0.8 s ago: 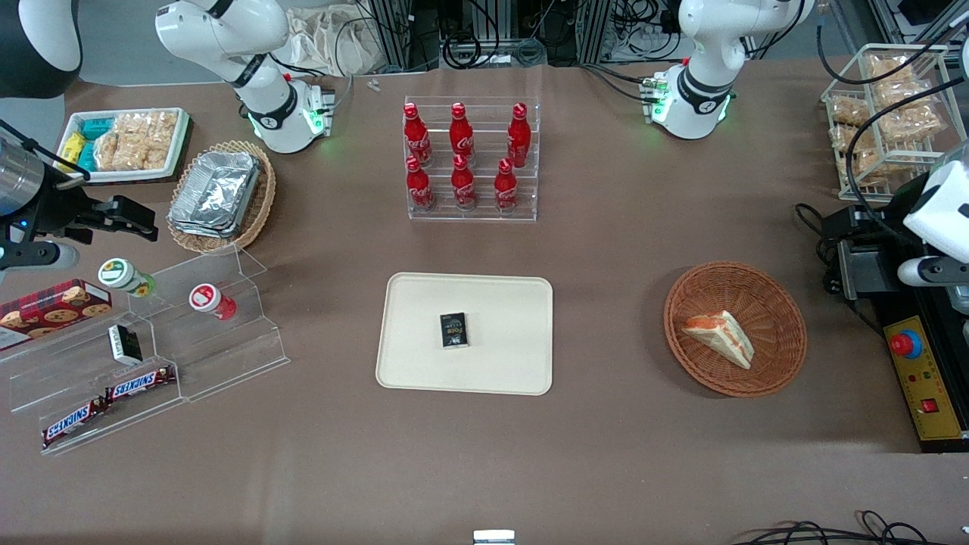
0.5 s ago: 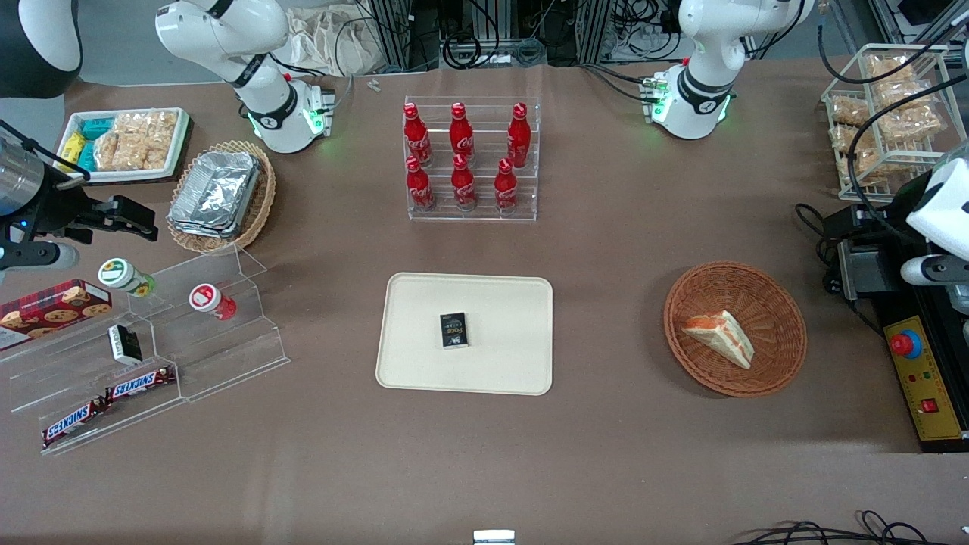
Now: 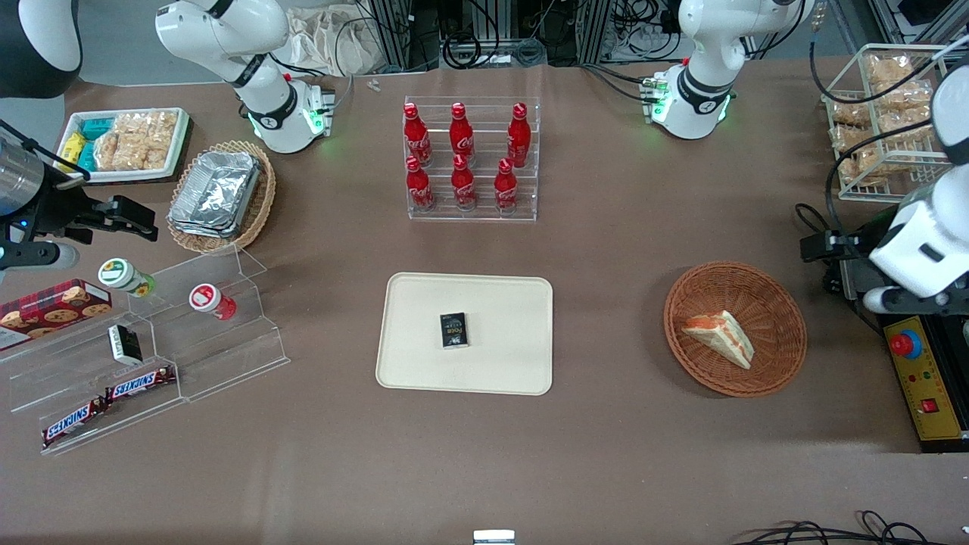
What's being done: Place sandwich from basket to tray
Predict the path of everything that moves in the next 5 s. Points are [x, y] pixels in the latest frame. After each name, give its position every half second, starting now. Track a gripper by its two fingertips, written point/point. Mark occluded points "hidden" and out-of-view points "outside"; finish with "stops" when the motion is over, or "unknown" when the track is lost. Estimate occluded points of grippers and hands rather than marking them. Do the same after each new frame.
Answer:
wrapped triangular sandwich: [721, 336] [721, 336] [721, 336] [721, 336] [721, 336] [721, 335] [715, 325] [704, 306] [647, 283] [574, 313] [538, 325]
gripper: [807, 264]/[870, 264] [767, 291]/[821, 288] [738, 344]/[778, 323] [728, 363]/[757, 332] [716, 358]/[742, 327] [723, 351]/[736, 332] [738, 333]/[743, 325] [738, 301]/[744, 295] [649, 281]/[657, 278] [565, 307]/[573, 306] [523, 321]/[530, 321]

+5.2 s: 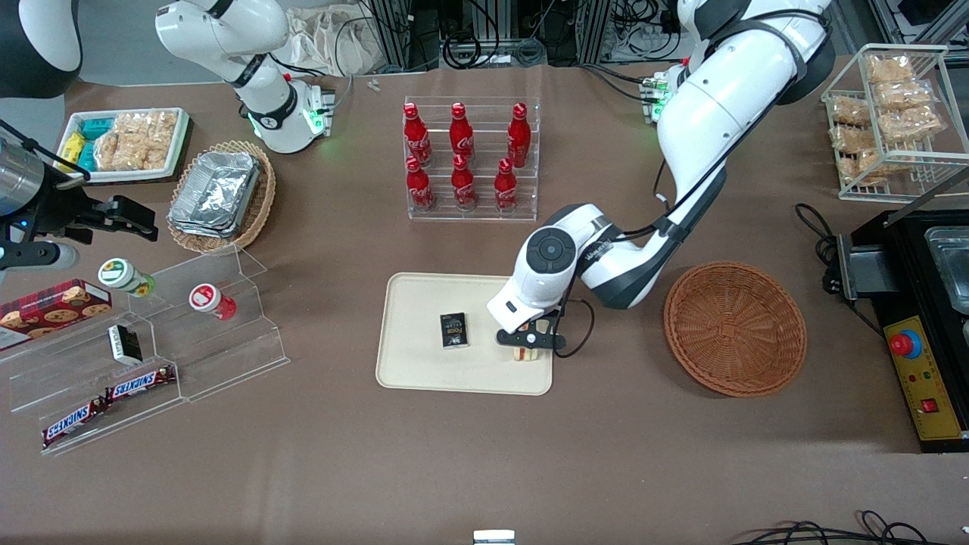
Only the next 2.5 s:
gripper: [522, 323]/[529, 324] [514, 324]/[542, 325] [569, 307]/[615, 304] [688, 273]/[746, 267] [758, 269]/[821, 258] [792, 265]/[854, 253]

